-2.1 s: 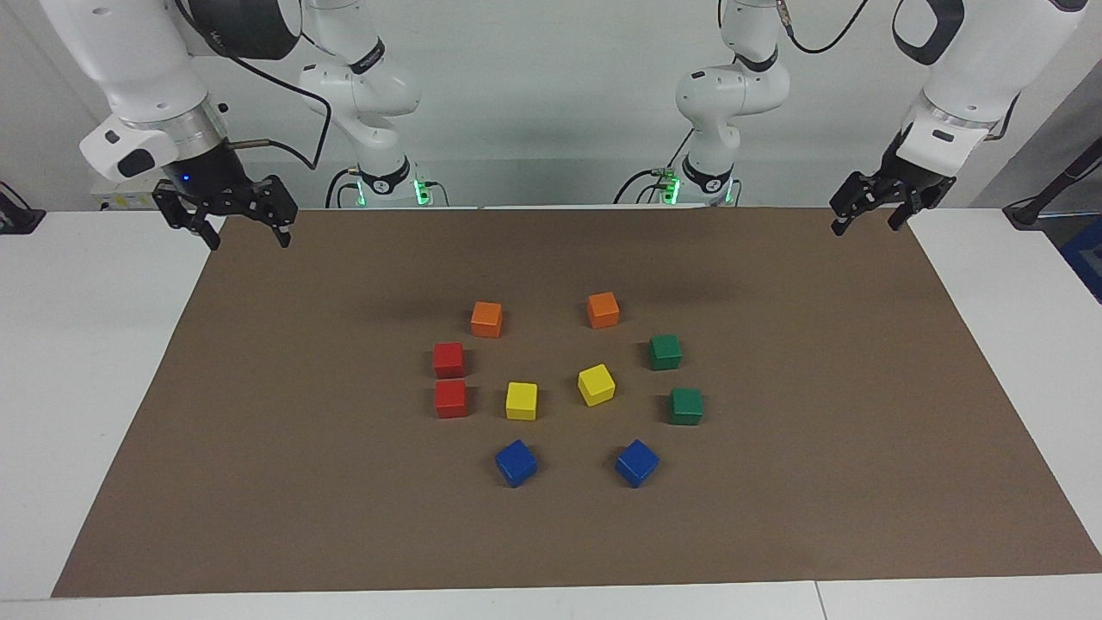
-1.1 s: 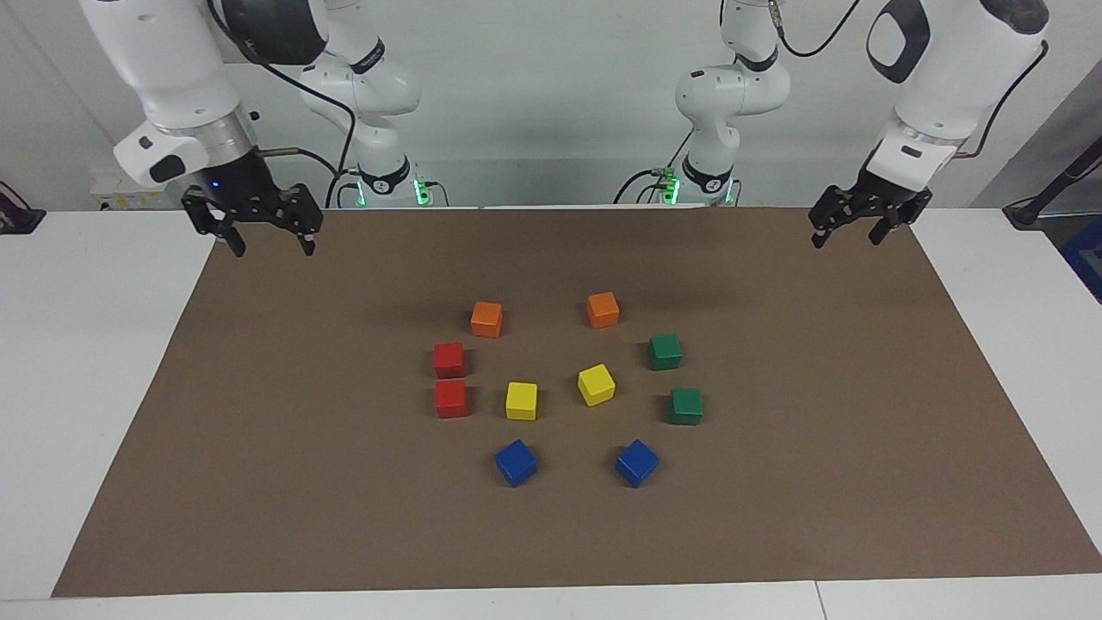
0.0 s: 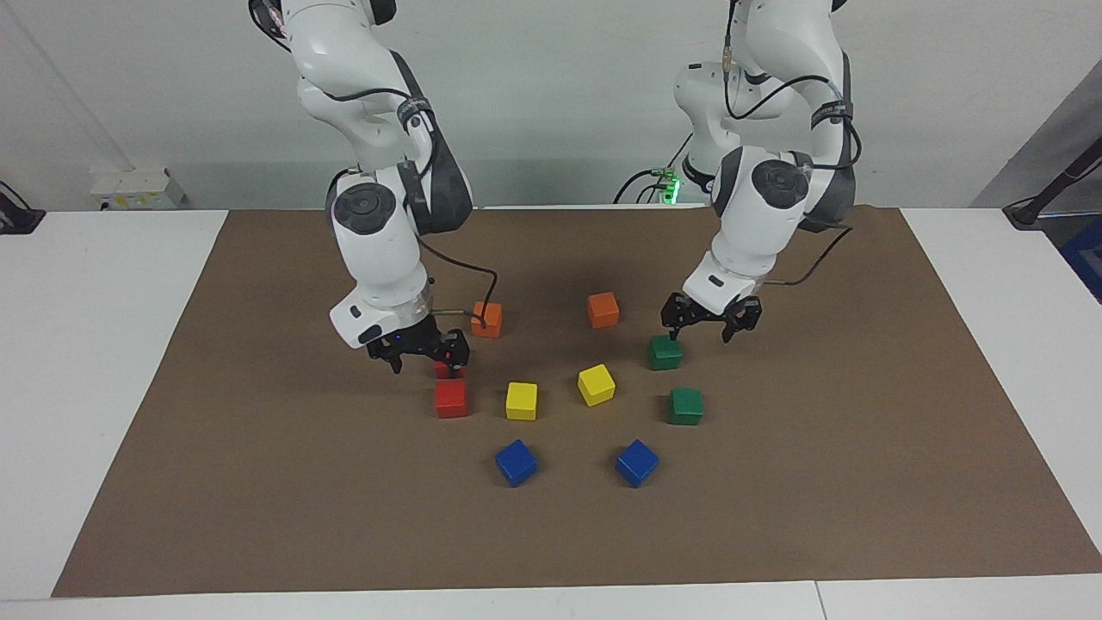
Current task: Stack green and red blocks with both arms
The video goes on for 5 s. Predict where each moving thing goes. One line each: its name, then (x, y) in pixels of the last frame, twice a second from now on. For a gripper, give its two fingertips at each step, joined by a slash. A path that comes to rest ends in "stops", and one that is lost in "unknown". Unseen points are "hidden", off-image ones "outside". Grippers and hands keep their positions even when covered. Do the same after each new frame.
red block: (449, 360) (449, 360) (449, 360) (448, 360) (446, 360) (411, 360) (298, 386) stops
green block: (665, 351) (665, 351) (665, 351) (683, 352) (709, 353) (796, 348) (857, 346) stops
robot's left gripper: (670, 342)/(717, 344) (641, 351)/(686, 353) (642, 350)/(686, 353) (643, 353)/(675, 354) (683, 357)/(709, 356) (839, 342)/(864, 340) (850, 346)/(874, 345) (848, 348)/(871, 347) (866, 344)/(911, 343) (776, 362)/(827, 361) (695, 382)/(746, 386)
robot's right gripper: (404, 371)/(455, 375) (423, 366)/(472, 366) (420, 357)/(467, 355) (420, 356)/(466, 353) (430, 360)/(463, 358) (314, 369)/(346, 366) (271, 385)/(301, 382) (284, 384)/(313, 381) (281, 381)/(321, 376) (280, 369)/(334, 367) (391, 380)/(444, 379)

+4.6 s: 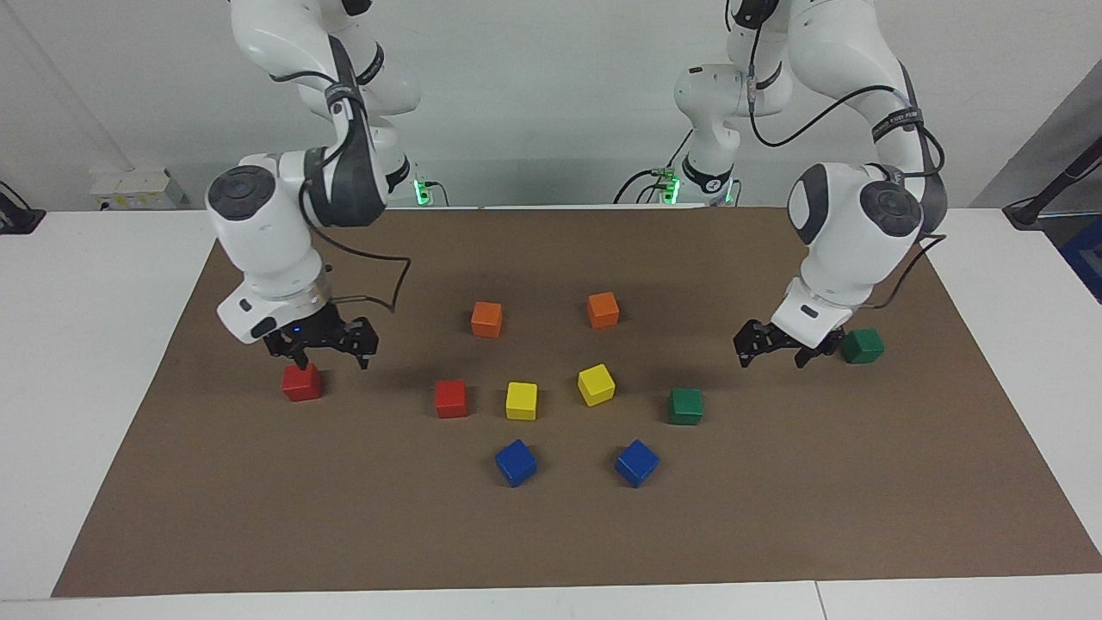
red block: (451, 398) (451, 398) (451, 398) (451, 398) (449, 399) (430, 401) (371, 398) (296, 390) (285, 376) (290, 370) (294, 367)
green block: (685, 406) (685, 406) (685, 406) (687, 406) (715, 398) (814, 368) (867, 341) (891, 320) (883, 328) stops
robot's left gripper: (742, 364)/(792, 364) (682, 392)/(731, 396) (671, 407)/(720, 412) (664, 410)/(707, 415) (688, 407)/(716, 410) (801, 370)/(831, 372) (869, 327)/(897, 330) (870, 327)/(897, 329) (865, 332)/(891, 333) stops
robot's right gripper: (314, 366)/(370, 365) (402, 390)/(455, 388) (424, 398)/(475, 396) (420, 404)/(470, 403) (424, 405)/(472, 404) (419, 412)/(447, 409) (314, 404)/(347, 400) (269, 395)/(300, 392) (276, 387)/(306, 385) (281, 380)/(311, 377) (282, 375)/(313, 370)

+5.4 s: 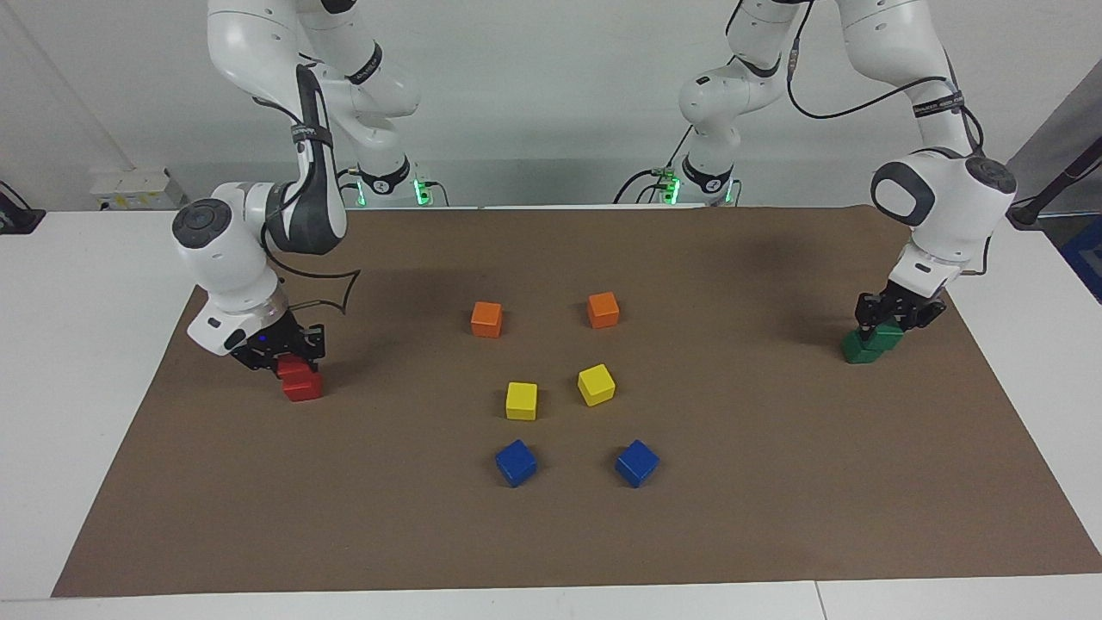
robot's left gripper: (866, 339)/(893, 340) (856, 336)/(902, 338) (874, 325)/(922, 328) (900, 303)/(953, 307) (891, 271)/(942, 266) (873, 244)/(925, 239) (851, 236)/(905, 233) stops
robot's right gripper: (282, 376)/(313, 370) (282, 378)/(312, 373) (280, 379)/(311, 374) (275, 379)/(306, 374) (271, 379)/(301, 373) (272, 379)/(302, 374) (272, 379)/(303, 374) (280, 379)/(310, 374) (279, 380)/(311, 374) (262, 382)/(315, 372) (246, 345)/(305, 337)

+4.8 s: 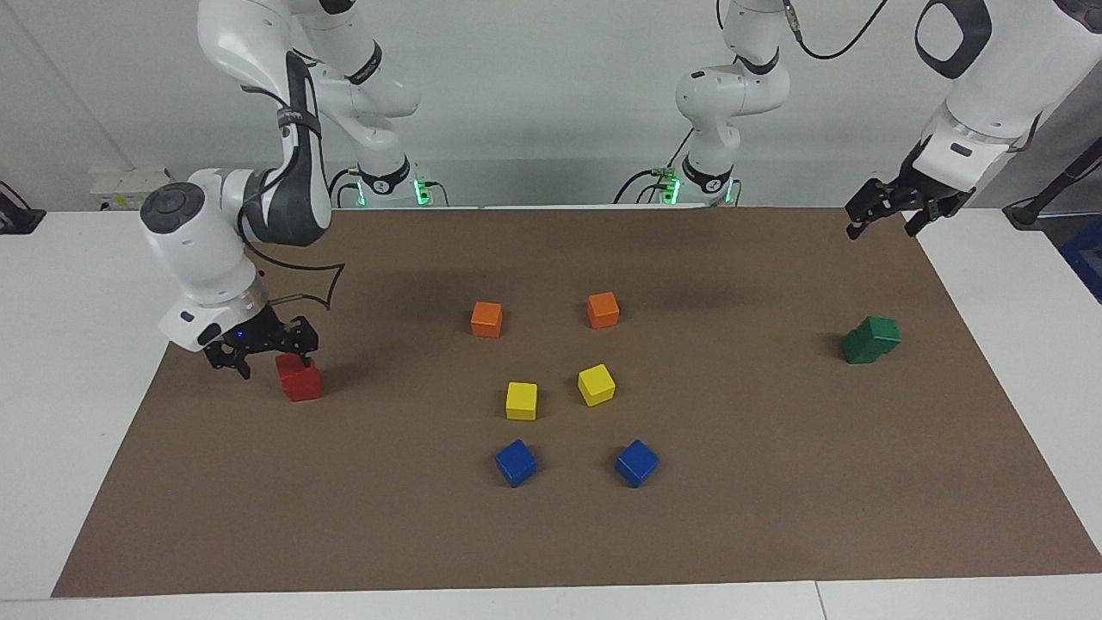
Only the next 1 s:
robot's right gripper: (246, 369)/(303, 360) (261, 292)/(324, 287) (242, 240)/(307, 237)

